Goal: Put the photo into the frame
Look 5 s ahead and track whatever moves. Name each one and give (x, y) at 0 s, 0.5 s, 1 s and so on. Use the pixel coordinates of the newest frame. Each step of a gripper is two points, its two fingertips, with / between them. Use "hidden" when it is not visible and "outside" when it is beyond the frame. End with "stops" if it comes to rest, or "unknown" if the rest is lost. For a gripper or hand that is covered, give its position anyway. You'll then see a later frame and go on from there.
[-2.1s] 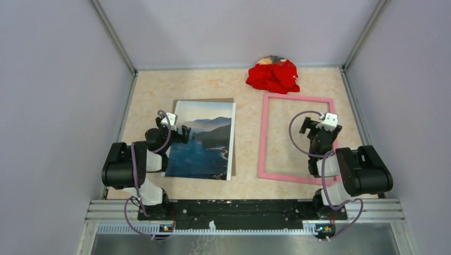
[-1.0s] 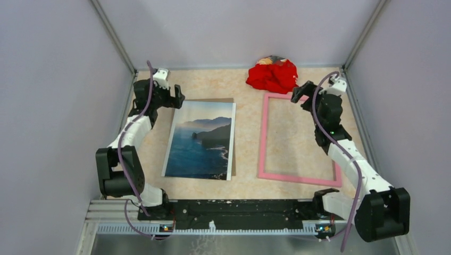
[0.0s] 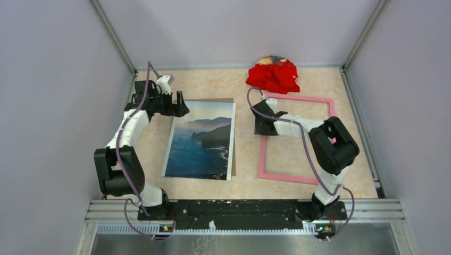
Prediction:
pink wooden picture frame: (299, 137) (285, 129) (262, 123) (243, 121) (244, 120) (247, 120) (257, 120) (263, 120) (269, 123) (269, 129) (265, 134)
robot's left gripper: (173, 108)/(188, 110) (180, 110)/(195, 114) (181, 108)/(196, 111) (188, 107)/(203, 112) (204, 98)/(219, 106) (225, 83)/(240, 93) (232, 81)/(248, 92) (232, 82)/(248, 93) (227, 92)/(243, 104) (220, 106)/(235, 117) (219, 107)/(233, 119)
robot's right gripper: (261, 131)/(269, 132) (252, 127)/(254, 127) (236, 102)/(238, 103) (225, 96)/(226, 98) (234, 96)/(235, 97) (244, 90)/(250, 100) (255, 95)/(265, 101) (265, 102)/(276, 106) (280, 110)/(287, 111) (296, 129)/(301, 130) (298, 138)/(302, 138)

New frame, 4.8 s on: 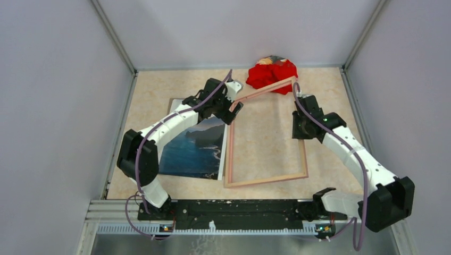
pink wooden picture frame: (265, 133) (264, 135) (263, 136) (262, 137) (262, 137) (263, 137) (269, 138) (273, 140) stops
robot's left gripper: (220, 106)/(234, 117) (215, 106)/(229, 118) (201, 102)/(217, 111) (189, 99)/(205, 107) (167, 100)/(183, 104) (154, 107)/(171, 110) (156, 107)/(173, 110) (157, 108)/(173, 111) (137, 114)/(155, 118) (129, 122)/(146, 126) (140, 121)/(155, 124)
robot's right gripper: (296, 135)/(300, 135) (302, 142)/(306, 142) (298, 143)/(301, 142) (294, 139)/(312, 137) (230, 117)/(244, 116) (226, 128)/(230, 127) (233, 129)/(236, 129) (237, 129)/(240, 130) (216, 120)/(229, 121) (212, 129)/(224, 131) (218, 130)/(229, 133)

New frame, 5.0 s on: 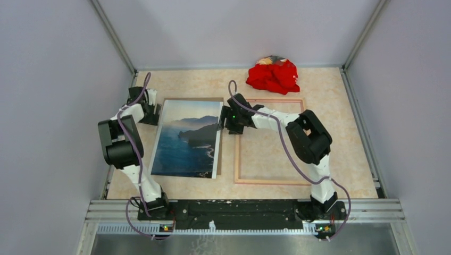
coastal landscape photo: (187, 138) (189, 138) (190, 139) (189, 139) (189, 139) (190, 140) (194, 141) (197, 141) (197, 141) (197, 141) (192, 140)
clear glazing sheet: (187, 138) (188, 137) (189, 137) (188, 138) (188, 138) (189, 137) (191, 136) (202, 132) (271, 129) (296, 130) (291, 131)
robot's left gripper: (140, 121)/(155, 124) (148, 120)/(162, 123) (149, 119)/(163, 123) (150, 119)/(163, 123) (150, 119)/(163, 123) (151, 119)/(163, 123) (157, 119)/(169, 123) (153, 111)/(169, 115) (217, 112)/(229, 122) (236, 132)/(245, 139) (232, 132)/(238, 137)
robot's right gripper: (217, 130)/(229, 133) (213, 129)/(223, 133) (214, 130)/(224, 134) (212, 131)/(223, 132) (214, 134)/(224, 135) (205, 122)/(213, 125) (202, 124)/(206, 126) (215, 113)/(215, 113) (297, 107)/(297, 107) (307, 120)/(307, 120) (302, 120)/(302, 120)

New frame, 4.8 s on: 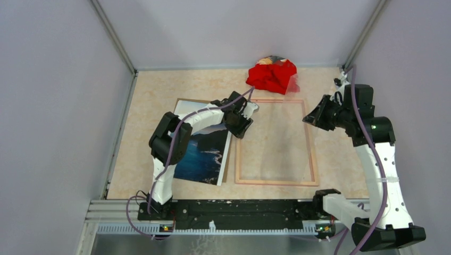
pink wooden picture frame: (275, 142) (261, 142) (255, 142) stops
coastal landscape photo: (197, 141) (183, 139) (178, 139) stops
brown backing board: (198, 138) (186, 137) (180, 136) stops
clear glazing sheet: (294, 130) (286, 131) (277, 129) (269, 132) (261, 137) (257, 139) (257, 140) (257, 141) (257, 140) stops
robot's left gripper: (235, 132)/(241, 137) (220, 129)/(227, 135) (217, 128)/(227, 138) (197, 112)/(207, 117) (197, 121)/(207, 125) (203, 125)/(212, 130) (210, 128)/(218, 133) (211, 129)/(218, 134) (213, 130)/(220, 135) (213, 130)/(220, 134) (218, 133)/(218, 133)
robot's right gripper: (305, 119)/(305, 119) (299, 119)/(299, 119) (293, 118)/(293, 118) (263, 108)/(263, 108) (266, 133)/(266, 133) (268, 135)/(268, 135) (272, 134)/(272, 134) (272, 138)/(272, 138) (272, 135)/(272, 135) stops

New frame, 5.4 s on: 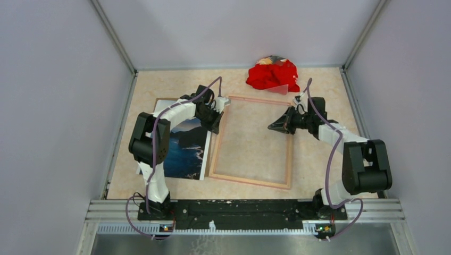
robot's left gripper: (218, 133)/(218, 133) (218, 133)/(218, 133) (218, 133)/(218, 133) (218, 133)/(218, 133) (217, 133)/(217, 133) (217, 133)/(217, 133) (217, 133)/(217, 133) (217, 133)/(217, 133) (217, 133)/(217, 133) (219, 133)/(219, 133) (215, 121)/(221, 124)
robot's right gripper: (268, 127)/(268, 127) (265, 122)/(265, 122) (263, 119)/(263, 119) (267, 125)/(267, 125) (269, 128)/(269, 128) (267, 129)/(269, 130) (265, 126)/(278, 134) (271, 131)/(287, 138) (274, 129)/(291, 136) (276, 126)/(293, 133) (261, 124)/(279, 130)

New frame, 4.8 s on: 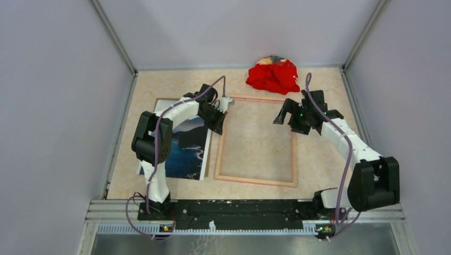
robot's left gripper: (221, 133)/(221, 133) (166, 107)/(176, 109) (140, 128)/(147, 129) (143, 129)/(148, 130) (146, 130)/(151, 130) stops
robot's right gripper: (274, 122)/(291, 129) (222, 118)/(240, 120) (202, 124)/(219, 125) (202, 124)/(218, 126) (198, 122)/(213, 125) (199, 122)/(213, 125) (198, 121)/(212, 123) (191, 120)/(206, 120) (196, 119)/(212, 120) (204, 112)/(219, 114) (200, 108)/(214, 111)

